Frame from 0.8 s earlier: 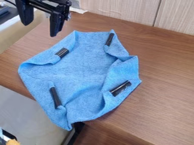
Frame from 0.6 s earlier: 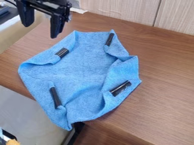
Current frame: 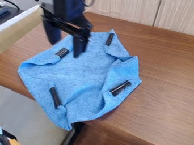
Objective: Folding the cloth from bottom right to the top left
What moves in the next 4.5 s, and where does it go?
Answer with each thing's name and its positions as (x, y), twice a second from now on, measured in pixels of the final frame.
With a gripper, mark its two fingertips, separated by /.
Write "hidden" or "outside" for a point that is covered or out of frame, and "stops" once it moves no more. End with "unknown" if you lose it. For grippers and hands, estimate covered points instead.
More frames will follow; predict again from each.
blue cloth with black tape strips: (81, 77) (81, 77) (81, 77) (81, 77) (81, 77) (81, 76) (74, 70) (79, 57) (74, 53) (69, 53)
black robot gripper: (53, 44)/(76, 57) (88, 63)/(109, 79) (99, 77)/(113, 89) (109, 91)/(118, 99) (112, 95)/(117, 99) (109, 88)/(114, 92) (105, 58)/(109, 61) (82, 27)/(86, 30) (62, 29)/(66, 31) (49, 38)/(54, 40)

